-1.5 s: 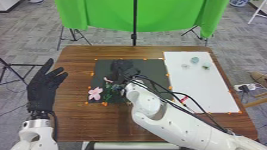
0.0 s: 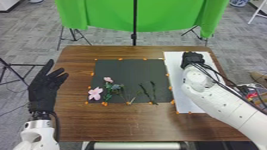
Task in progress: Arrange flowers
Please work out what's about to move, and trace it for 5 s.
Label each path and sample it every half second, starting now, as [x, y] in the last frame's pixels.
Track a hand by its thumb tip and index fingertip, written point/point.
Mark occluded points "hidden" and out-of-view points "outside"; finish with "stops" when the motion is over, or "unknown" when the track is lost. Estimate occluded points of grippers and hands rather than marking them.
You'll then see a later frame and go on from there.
pale blue flower head: [206, 65] hidden [206, 65] [206, 65] [206, 65] hidden hidden hidden [187, 60] [157, 71] [147, 80]
right hand: [184, 68]/[183, 64] [168, 67]/[167, 64] [135, 81]/[133, 78] [131, 86]/[131, 81] [129, 80]/[133, 71] [181, 60]/[188, 52] [199, 61]/[206, 55] [201, 67]/[203, 62] [190, 63]/[189, 59] [158, 74]/[157, 70] [146, 80]/[148, 73]

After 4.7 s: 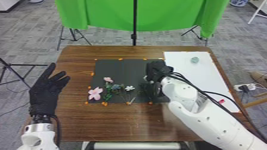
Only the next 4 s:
teal flower head: [195, 60] [195, 60] hidden hidden hidden [184, 67] [166, 81] [158, 90] [157, 91]
right hand: [149, 81]/[147, 77] [145, 79]/[148, 69] [174, 62]/[181, 54] [189, 65]/[193, 59] [191, 66]/[192, 61] [185, 70]/[184, 66] [169, 83]/[168, 79] [162, 88]/[165, 80] [172, 77]/[170, 67]

